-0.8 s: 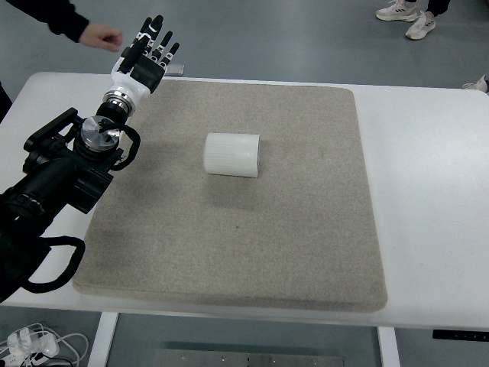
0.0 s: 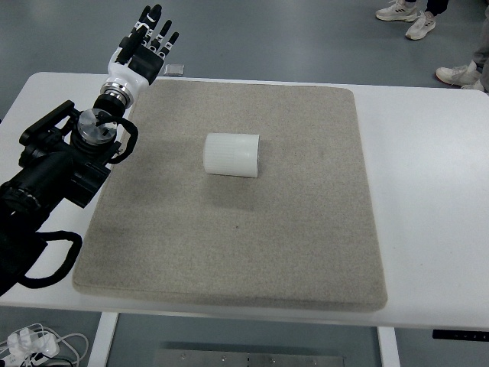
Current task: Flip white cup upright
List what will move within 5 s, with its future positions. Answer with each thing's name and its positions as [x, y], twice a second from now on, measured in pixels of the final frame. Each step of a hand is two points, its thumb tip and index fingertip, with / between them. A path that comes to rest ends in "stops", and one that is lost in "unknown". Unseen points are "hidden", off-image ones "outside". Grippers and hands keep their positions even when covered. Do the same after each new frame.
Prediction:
white cup: [231, 155] [231, 155] [231, 155] [231, 155] [231, 155] [231, 155] [231, 155] [231, 155] [234, 139] [241, 113] [247, 96]
black and white robot hand: [157, 10]/[147, 7] [198, 7]/[177, 3] [223, 26]/[205, 15] [228, 75]/[232, 52] [232, 125]/[258, 88] [232, 158]/[271, 115] [230, 168]/[269, 129] [234, 177]/[271, 143] [242, 162]/[272, 131] [252, 130]/[274, 99] [256, 100]/[271, 64]

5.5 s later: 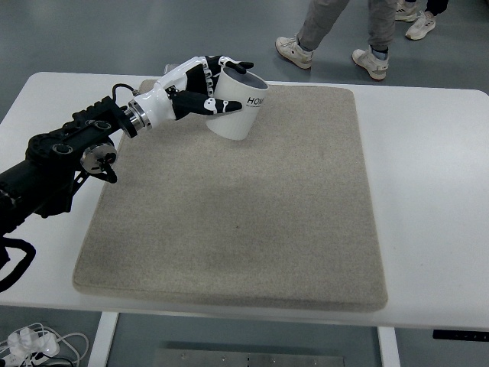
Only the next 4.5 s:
white cup: [237, 104] [229, 120] [227, 121] [224, 126] [218, 134] [216, 138] stops
black and white robot hand: [241, 106]/[253, 65] [236, 122]/[241, 84] [236, 124]/[238, 86] [237, 127]/[235, 83] [238, 121]/[233, 64] [232, 81]/[226, 32] [220, 22]/[208, 1] [171, 6]/[148, 0] [146, 3]/[124, 0] [137, 10]/[124, 8]

